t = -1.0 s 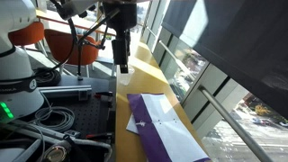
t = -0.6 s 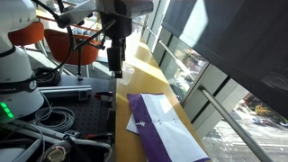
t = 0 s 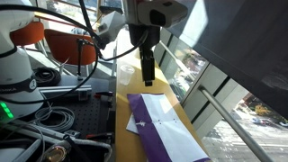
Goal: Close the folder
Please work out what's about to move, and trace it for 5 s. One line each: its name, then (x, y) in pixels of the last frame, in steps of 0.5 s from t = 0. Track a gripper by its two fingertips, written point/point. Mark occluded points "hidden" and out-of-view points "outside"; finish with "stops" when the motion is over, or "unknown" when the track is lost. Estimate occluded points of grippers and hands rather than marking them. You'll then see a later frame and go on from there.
purple folder: (162, 127) (162, 127) (162, 127) (162, 127) (162, 127) (162, 127) (162, 127) (162, 126) (163, 127) (167, 130) (169, 136)
gripper: (149, 85)/(146, 68) (179, 101)/(172, 83) (198, 134)/(191, 111) (212, 153)/(202, 128) outside/(193, 142) outside/(191, 146) outside/(193, 150) (198, 160)/(195, 154) (198, 158)/(198, 158) (214, 152)/(214, 152) (233, 151)/(233, 151)

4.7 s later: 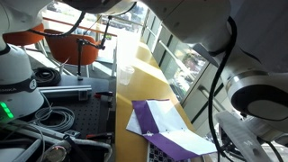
purple folder: (169, 133) (169, 138) (168, 143) (168, 142) (166, 133) (165, 134) (164, 137) stops
gripper: (220, 151)/(220, 151) (242, 150)/(241, 149) (227, 136)/(226, 136) (198, 118)/(198, 118) (192, 104)/(192, 104) (190, 105)/(188, 103) (196, 103)/(187, 94) (194, 95)/(183, 81) (185, 99)/(175, 86) (182, 101)/(170, 89) (171, 96)/(161, 84)

